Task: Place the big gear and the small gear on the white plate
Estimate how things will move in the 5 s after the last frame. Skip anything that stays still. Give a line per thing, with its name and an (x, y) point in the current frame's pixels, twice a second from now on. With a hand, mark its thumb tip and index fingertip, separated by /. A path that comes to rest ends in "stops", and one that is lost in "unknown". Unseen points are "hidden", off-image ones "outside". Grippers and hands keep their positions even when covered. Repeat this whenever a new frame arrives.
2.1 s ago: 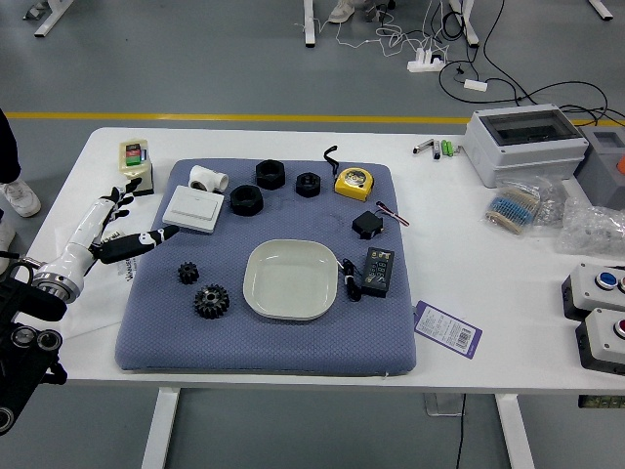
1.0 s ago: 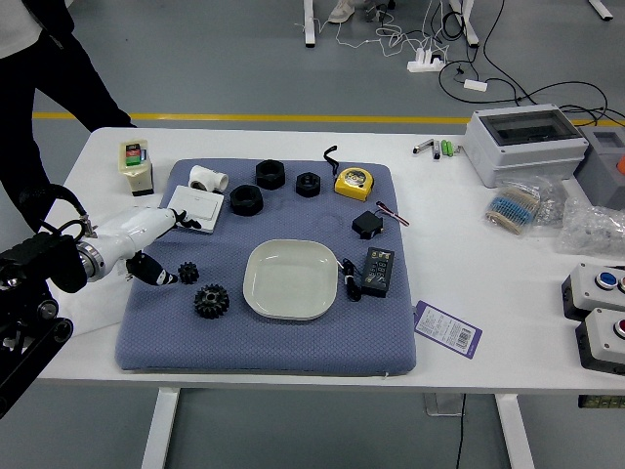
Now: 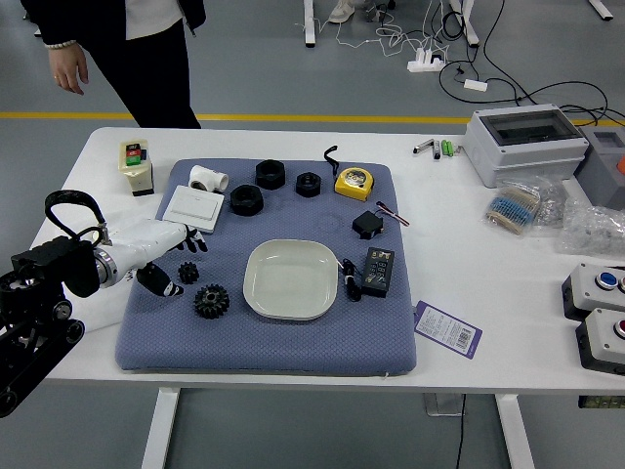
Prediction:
small black gear: (188, 273) (188, 273) (188, 271) (196, 255) (234, 239) (260, 256) (268, 268) stops
white and black five-fingered robot hand: (183, 291)/(206, 250) (184, 290)/(205, 260) (182, 285)/(201, 265) (190, 270)/(208, 251) (229, 253)/(246, 234) (256, 270)/(272, 252) (280, 282)/(287, 242) (245, 285)/(252, 240) (199, 296)/(220, 258) (200, 311)/(229, 273) (202, 318)/(232, 278)

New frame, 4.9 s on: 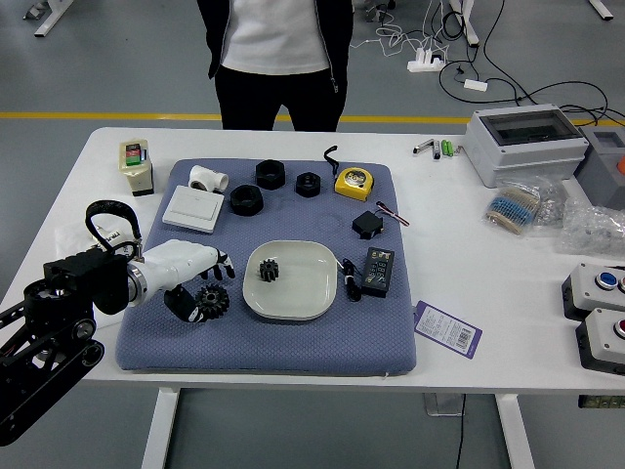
big black gear: (212, 301) (212, 301) (214, 304) (216, 296) (231, 259) (296, 265) (304, 275) (300, 286) (292, 290) stops
white and black five-fingered robot hand: (203, 318)/(233, 277) (199, 319)/(228, 283) (199, 319)/(226, 291) (203, 311)/(227, 281) (218, 277)/(243, 243) (281, 283)/(309, 248) (291, 292)/(317, 256) (290, 297)/(320, 255) (284, 290)/(315, 244) (269, 261)/(293, 217) (235, 211)/(243, 174)

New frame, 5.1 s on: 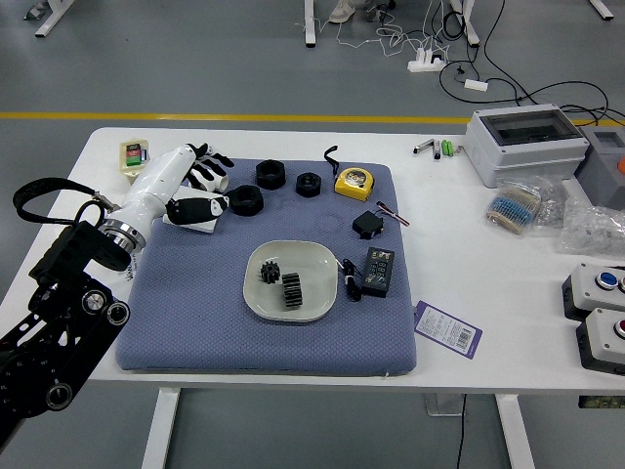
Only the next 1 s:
white and black five-fingered robot hand: (228, 201)/(233, 165) (180, 168)/(166, 149) (152, 161)/(137, 148)

